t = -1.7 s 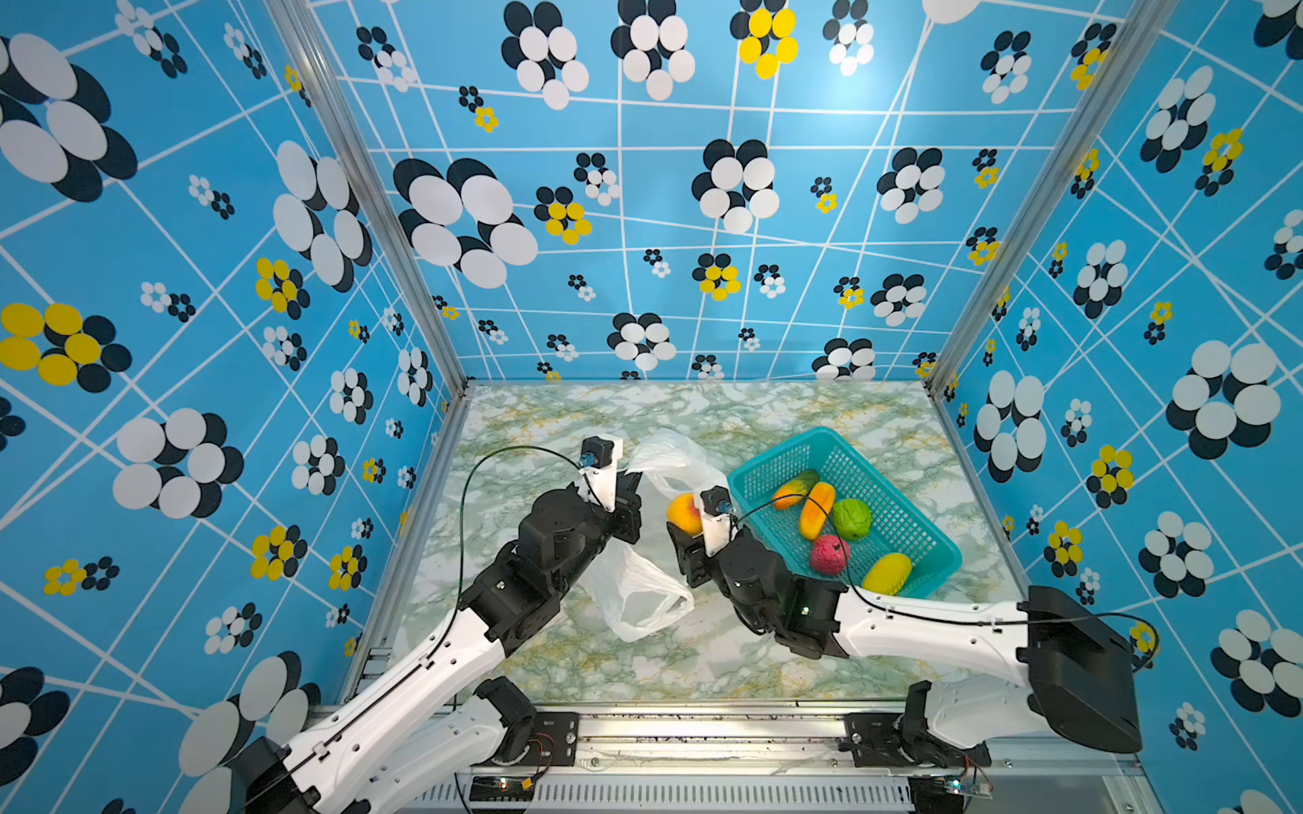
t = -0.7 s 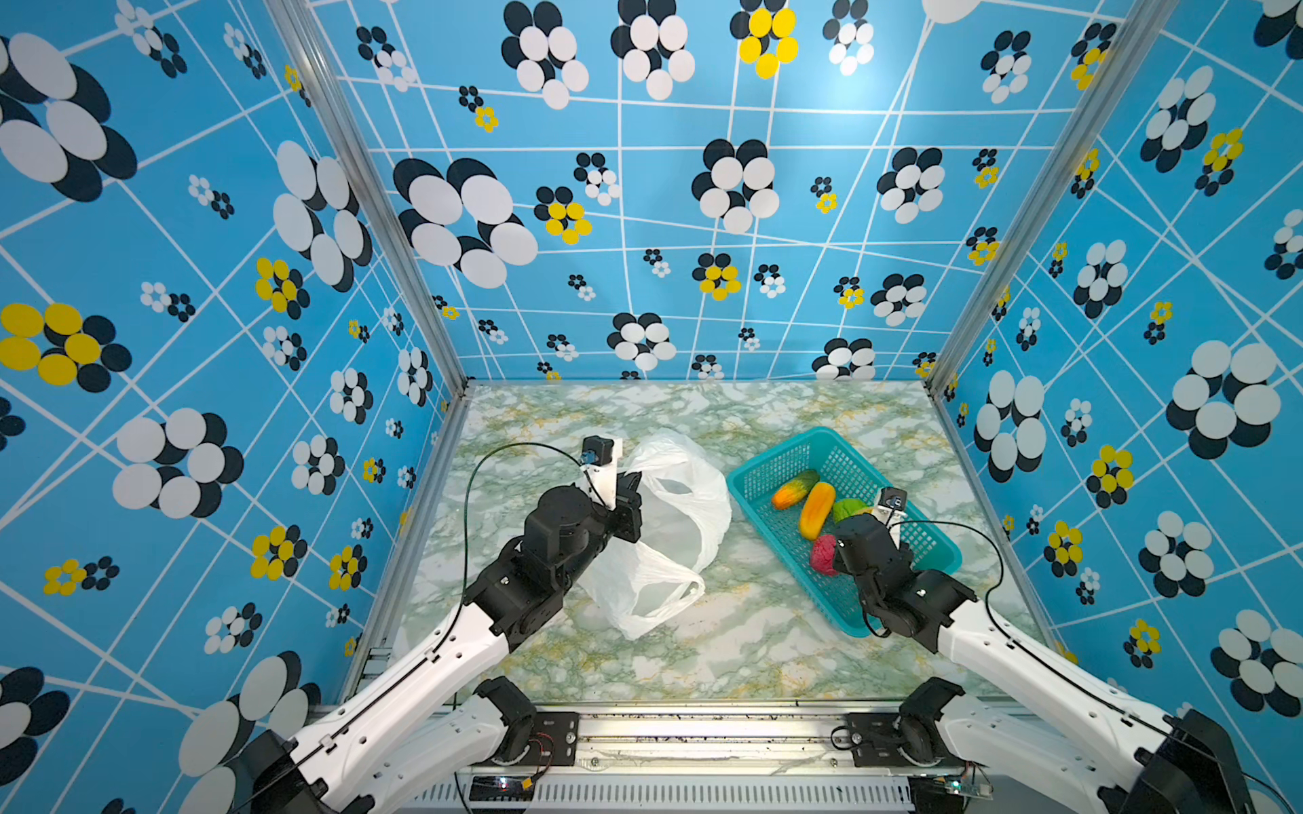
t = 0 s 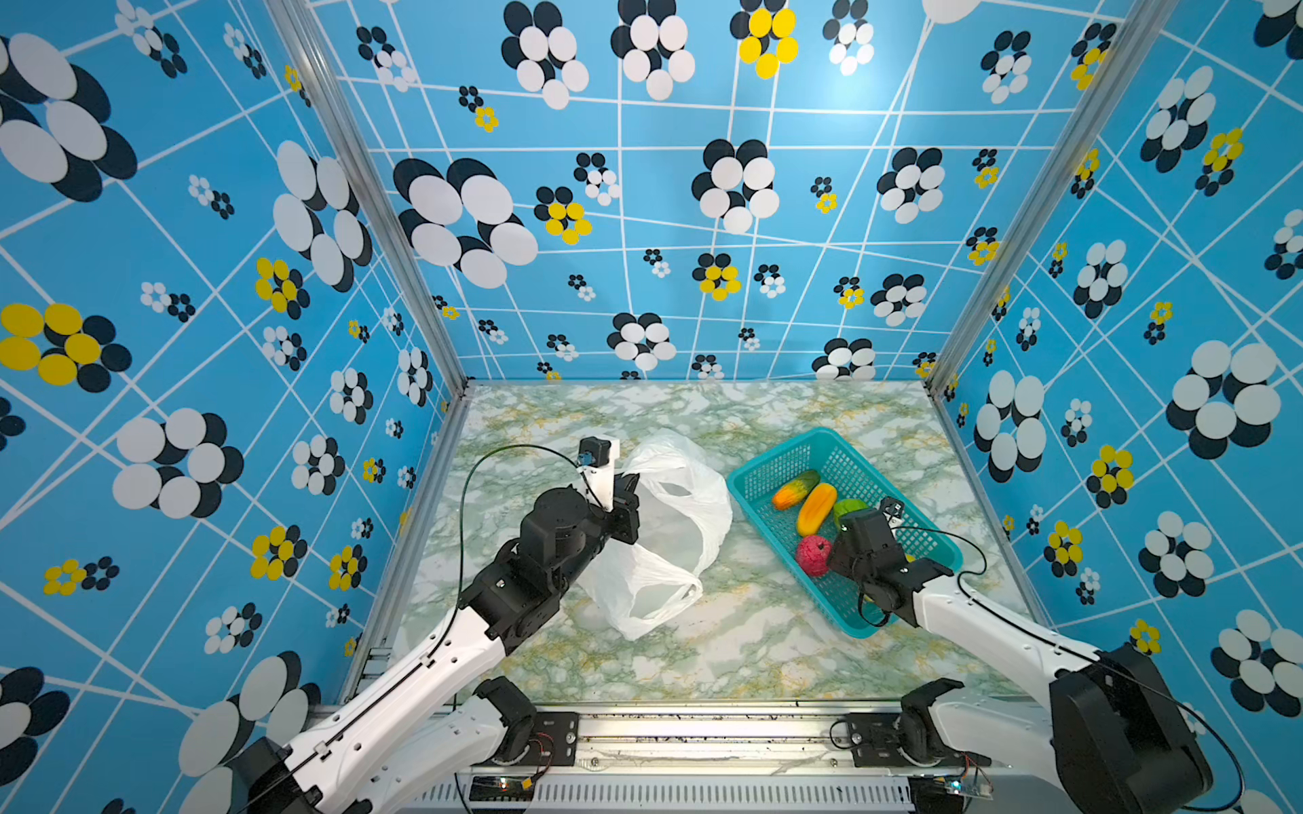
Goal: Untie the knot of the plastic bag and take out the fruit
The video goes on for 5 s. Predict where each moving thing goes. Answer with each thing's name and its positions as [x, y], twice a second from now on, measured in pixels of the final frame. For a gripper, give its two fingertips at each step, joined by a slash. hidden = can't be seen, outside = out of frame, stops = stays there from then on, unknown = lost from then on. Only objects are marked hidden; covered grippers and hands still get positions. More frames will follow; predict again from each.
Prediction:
slender yellow mango: hidden hidden hidden hidden hidden hidden hidden [649, 545] [666, 560] [735, 556] [798, 540]
robot's right gripper: [839, 545]/[873, 560] [847, 526]/[889, 546] [736, 546]/[756, 537] [639, 553]/[657, 545] [581, 530]/[628, 519] [591, 497]/[636, 502] [621, 498]/[638, 501] [650, 502]/[664, 504] [648, 512]/[660, 509] [735, 512]/[746, 508] [827, 490]/[839, 493]

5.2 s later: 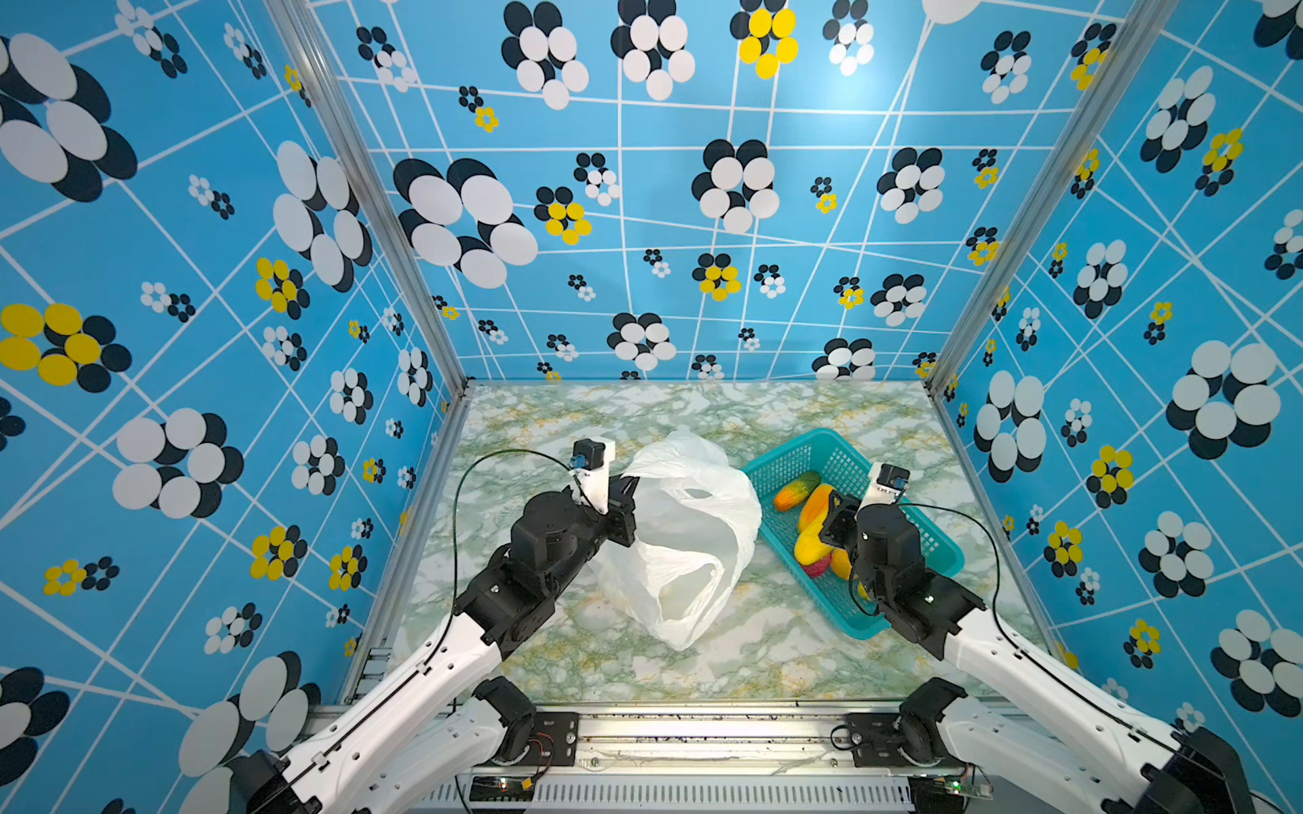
white plastic bag: [676, 535] [673, 535] [664, 537] [664, 537] [663, 538] [655, 538] [643, 531] [638, 531] [645, 535] [653, 535] [652, 526]
slender yellow mango: [812, 535] [788, 528] [774, 531] [778, 529] hidden [778, 529] stops
round yellow-orange fruit: hidden hidden hidden hidden hidden hidden hidden hidden hidden [621, 523] [649, 514]
robot's left gripper: [637, 474]/[638, 474] [637, 473]/[637, 474] [636, 473]/[637, 473] [635, 472]/[636, 473] [635, 473]/[636, 473] [637, 476]/[638, 476] [642, 477]/[643, 478] [643, 477]/[644, 478] [630, 472]/[631, 472] [613, 463]/[614, 463] [595, 423]/[596, 423]
robot's right gripper: [832, 493]/[843, 497] [790, 488]/[800, 493] [766, 485]/[792, 497] [800, 467]/[828, 474] [689, 571]/[710, 555] [607, 561]/[646, 540] [565, 528]/[612, 515] [590, 528]/[623, 520] [607, 531]/[636, 522] [604, 533]/[634, 519] [623, 526]/[652, 508]

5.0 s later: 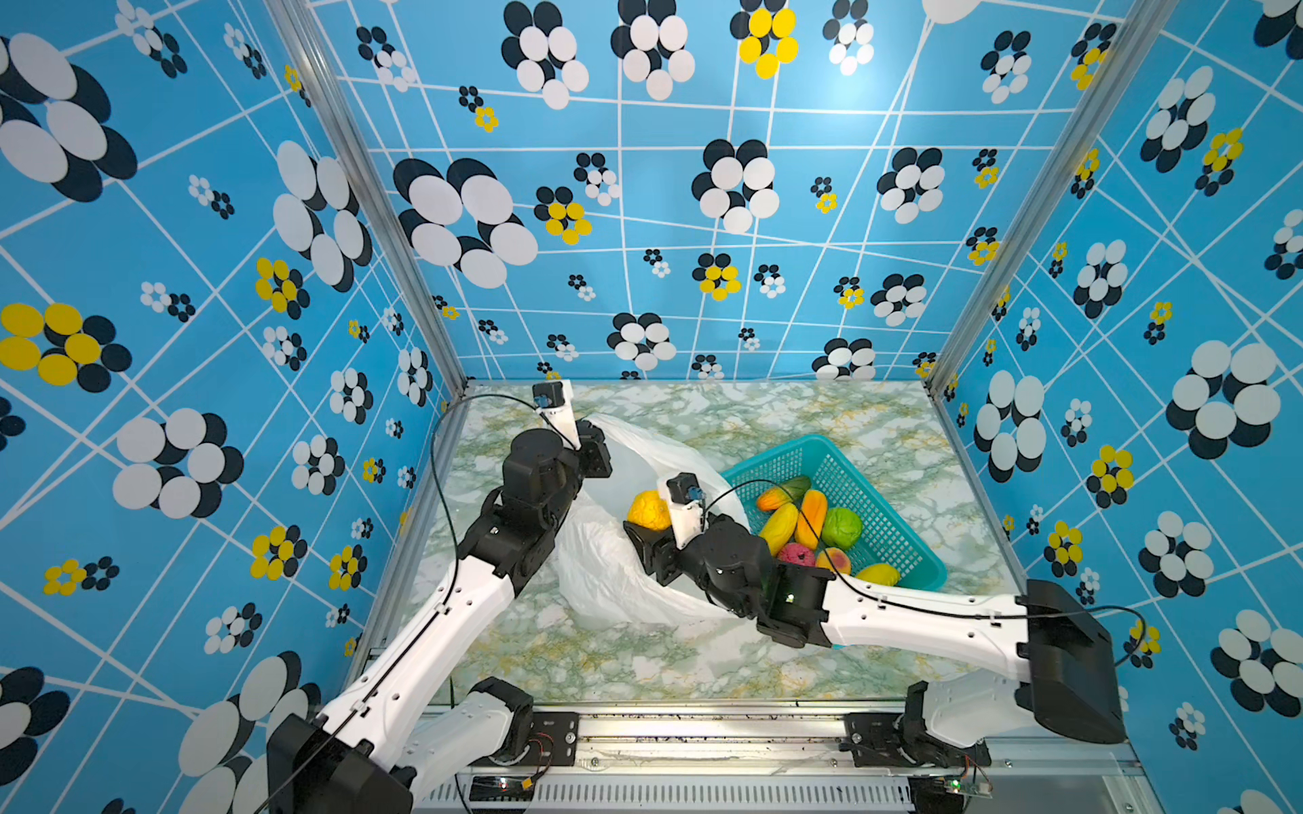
white plastic bag: [651, 525] [675, 484] [662, 462] [656, 430] [641, 430] [622, 438] [618, 442] stops
round yellow-orange fruit: [651, 513] [770, 479] [694, 441] [761, 442] hidden hidden hidden hidden [814, 598] stops
robot's left gripper: [595, 417]/[596, 417] [607, 335]/[608, 335] [621, 336]/[622, 336] [613, 302]/[614, 302] [622, 307]/[623, 307] [629, 387]/[630, 387] [628, 393]/[628, 393] [627, 395]/[629, 395] [601, 395]/[649, 395] [462, 460]/[518, 432] [467, 538]/[515, 509]
robot's right gripper: [626, 523]/[655, 505] [739, 476]/[770, 467] [666, 446]/[701, 438] [719, 436]/[754, 429] [795, 491]/[827, 494] [826, 566]/[861, 570] [819, 591]/[854, 593] [813, 590]/[858, 592] [809, 545]/[859, 547] [880, 414]/[938, 436] [942, 486]/[994, 514]

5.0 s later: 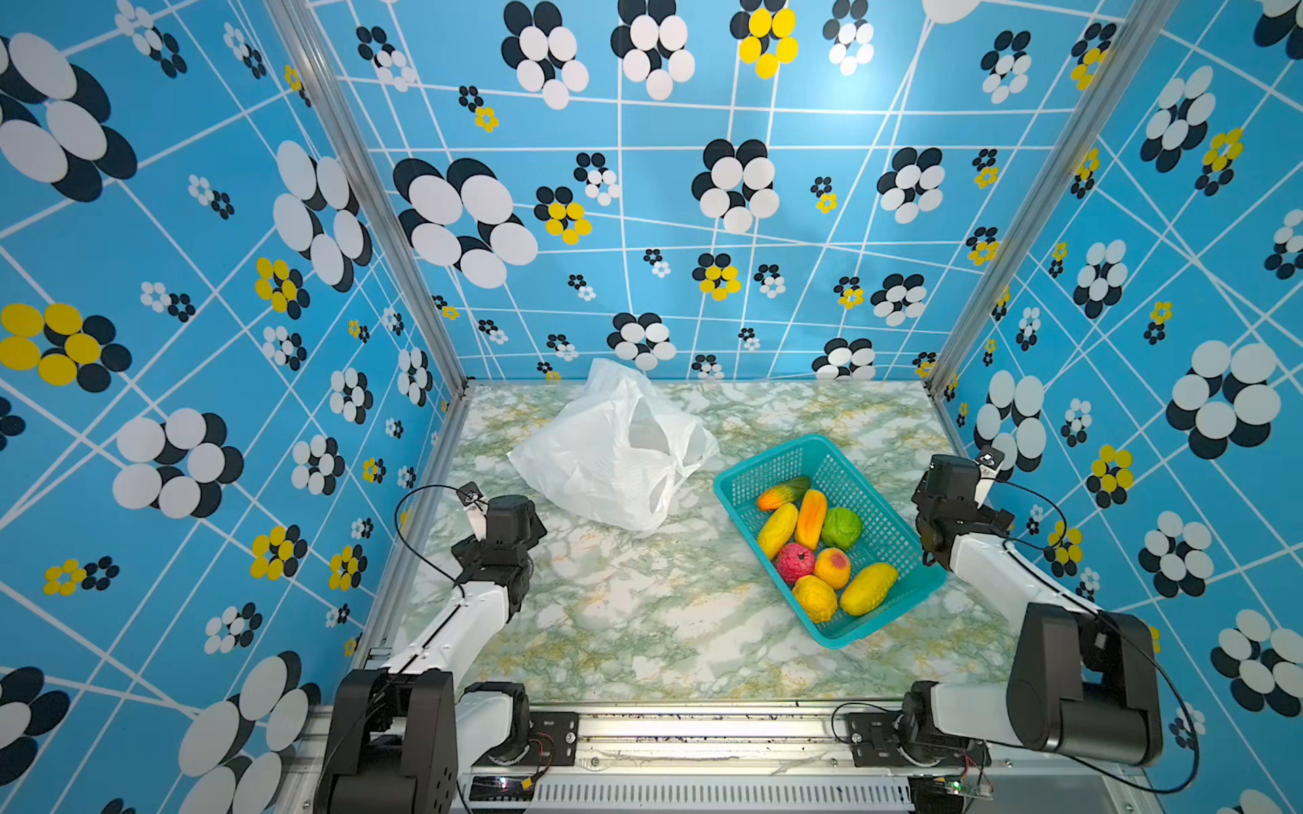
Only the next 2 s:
teal plastic basket: [831, 537] [831, 537] [800, 547] [792, 556] [792, 556]
yellow-red peach: [833, 568] [833, 568] [802, 576] stops
slender yellow mango: [778, 529] [778, 529] [749, 537] stops
round yellow-orange fruit: [814, 598] [814, 598] [786, 608] [774, 619] [774, 619]
plump yellow mango: [869, 588] [869, 588] [837, 598] [829, 608] [829, 608]
orange-green mango: [780, 495] [780, 495] [757, 499] stops
long orange papaya: [810, 517] [810, 517] [784, 525] stops
round green fruit: [841, 527] [841, 527] [814, 535] stops
round red fruit: [794, 562] [794, 562] [766, 570] [757, 578] [757, 578]
robot's left gripper: [471, 540]/[518, 511] [454, 530]/[502, 501] [482, 506]/[532, 490] [506, 493]/[556, 486] [508, 491]/[557, 484]
robot's right gripper: [943, 485]/[996, 514] [905, 484]/[955, 505] [856, 480]/[903, 490] stops

